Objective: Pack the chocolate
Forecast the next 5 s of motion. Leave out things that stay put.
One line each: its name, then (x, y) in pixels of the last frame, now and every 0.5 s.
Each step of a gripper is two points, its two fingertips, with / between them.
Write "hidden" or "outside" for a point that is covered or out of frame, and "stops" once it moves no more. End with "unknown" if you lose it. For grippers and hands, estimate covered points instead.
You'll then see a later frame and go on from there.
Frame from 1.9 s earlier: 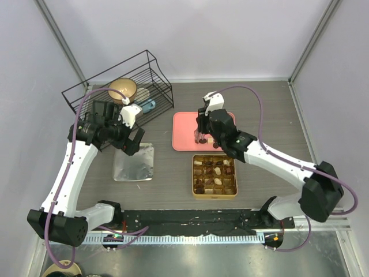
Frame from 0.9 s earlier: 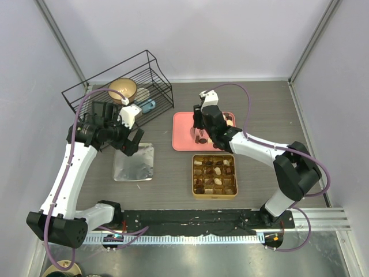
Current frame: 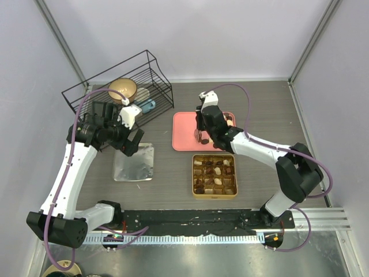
metal tongs: (199, 123) (234, 128) (240, 151) (237, 155) (233, 144) (225, 116) (221, 105) (219, 101) (215, 104) (211, 108) (211, 108)
brown rectangular chocolate: (199, 137) (224, 143) (230, 170) (229, 178) stops
white oval chocolate: (222, 117) (222, 117) (222, 117) (222, 117) (222, 117) (222, 117) (222, 117) (222, 117) (216, 118) (208, 120) (208, 120)
robot's right gripper: (198, 118)/(202, 117) (230, 119)/(235, 119) (237, 144)/(242, 144) (231, 151)/(238, 151) (231, 145)/(236, 144) (223, 107)/(228, 107) (222, 94)/(231, 94) (219, 97)/(227, 97) (217, 98)/(225, 98) (208, 104)/(216, 103) (208, 104)/(215, 104)

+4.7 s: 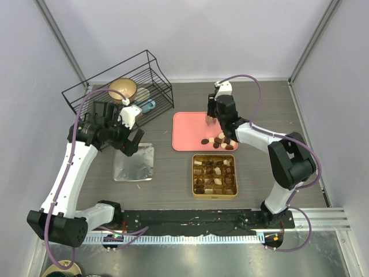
metal tongs: (212, 109) (210, 107) (211, 111) (217, 139) (221, 162) (219, 167) (222, 156) (222, 125) (219, 113) (214, 116) (212, 122)
white oval chocolate: (209, 121) (207, 120) (206, 123) (205, 154) (208, 181) (209, 188) (209, 191) stops
robot's right gripper: (209, 105)/(217, 104) (206, 102)/(214, 101) (208, 104)/(213, 103) (207, 129)/(212, 127) (214, 160)/(218, 158) (211, 167)/(218, 163) (214, 151)/(222, 148) (223, 111)/(232, 111) (214, 107)/(222, 106) (210, 114)/(217, 113) (208, 118)/(215, 116)

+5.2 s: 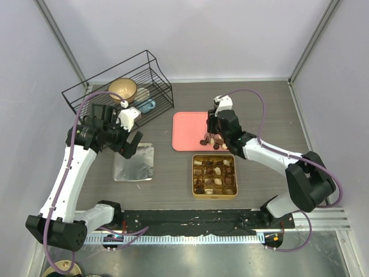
metal tongs: (212, 125) (215, 123) (220, 117) (227, 140) (233, 162) (225, 152) (215, 135) (207, 129) (203, 126) (206, 129) (211, 132)
white square chocolate: (212, 141) (210, 138) (209, 132) (215, 159) (220, 184) (219, 190) stops
robot's right gripper: (208, 121)/(216, 120) (211, 123)/(216, 122) (216, 113)/(221, 112) (226, 146)/(230, 145) (225, 159)/(230, 157) (223, 160)/(231, 159) (211, 132)/(218, 130) (199, 119)/(208, 116) (199, 120)/(208, 118) (200, 123)/(208, 121) (206, 128)/(215, 127)

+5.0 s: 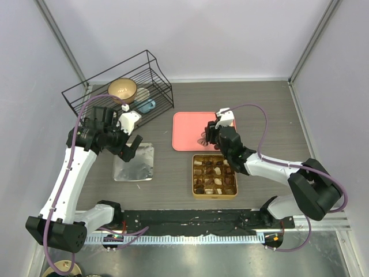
metal tongs: (211, 132) (212, 127) (218, 121) (222, 120) (224, 127) (225, 128) (224, 125) (220, 120) (211, 120) stops
dark oval chocolate: (203, 143) (204, 135) (213, 131) (217, 131) (217, 137) (218, 139) hidden hidden hidden hidden hidden
dark round chocolate: (217, 147) (217, 147) (217, 147) (217, 147) (217, 147) (217, 147) (217, 144) (217, 143) (211, 140) stops
robot's right gripper: (206, 128)/(215, 127) (210, 124)/(211, 124) (216, 111)/(222, 111) (219, 114)/(227, 114) (221, 122)/(230, 122) (222, 125)/(231, 125) (221, 130)/(229, 129) (226, 120)/(228, 120) (218, 117)/(227, 117) (212, 113)/(219, 113) (217, 123)/(220, 123)

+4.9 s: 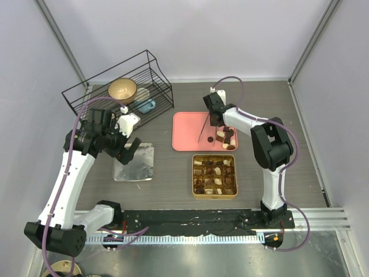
metal tongs: (209, 120) (210, 120) (199, 109) (184, 118) (177, 121) (173, 123) (175, 125) (169, 127) (166, 126) (170, 125) (175, 122)
robot's left gripper: (115, 144)/(132, 157) (114, 145)/(131, 158) (127, 142)/(140, 158) (162, 141)/(162, 161) (169, 147)/(164, 170) (170, 150)/(167, 159) (168, 150)/(166, 161) (168, 158)/(164, 170) (165, 164)/(163, 171) (164, 168)/(163, 168) (164, 158)/(164, 158)
robot's right gripper: (217, 123)/(221, 123) (218, 124)/(218, 124) (207, 112)/(207, 112) (181, 125)/(181, 124) (177, 120)/(178, 120) (163, 128)/(163, 128) (169, 125)/(169, 125) (162, 129)/(162, 128) (163, 128)/(163, 127) (165, 126)/(166, 126) (187, 135)/(196, 120)

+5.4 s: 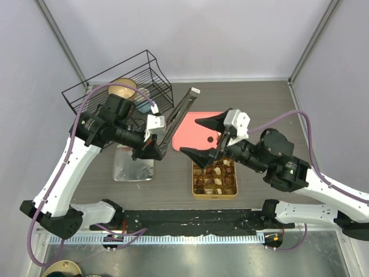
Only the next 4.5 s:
metal tongs: (178, 119) (181, 122) (183, 123) (184, 122) (184, 122) (183, 122) (182, 124) (182, 125) (180, 125) (189, 127)
robot's left gripper: (163, 158)/(163, 158) (163, 162)/(163, 162) (167, 163)/(167, 163) (168, 162)/(168, 162) (167, 161)/(167, 162) (166, 162)/(166, 163) (166, 162)/(166, 163) (165, 162)/(165, 162) (165, 162)/(165, 163) (155, 146)/(159, 169)
robot's right gripper: (181, 145)/(195, 119) (190, 127)/(196, 103) (185, 134)/(184, 109) (178, 136)/(176, 115) (173, 137)/(172, 122) (171, 135)/(170, 126) (173, 138)/(171, 127) (172, 130)/(171, 119) (172, 128)/(171, 123) (178, 124)/(178, 120)

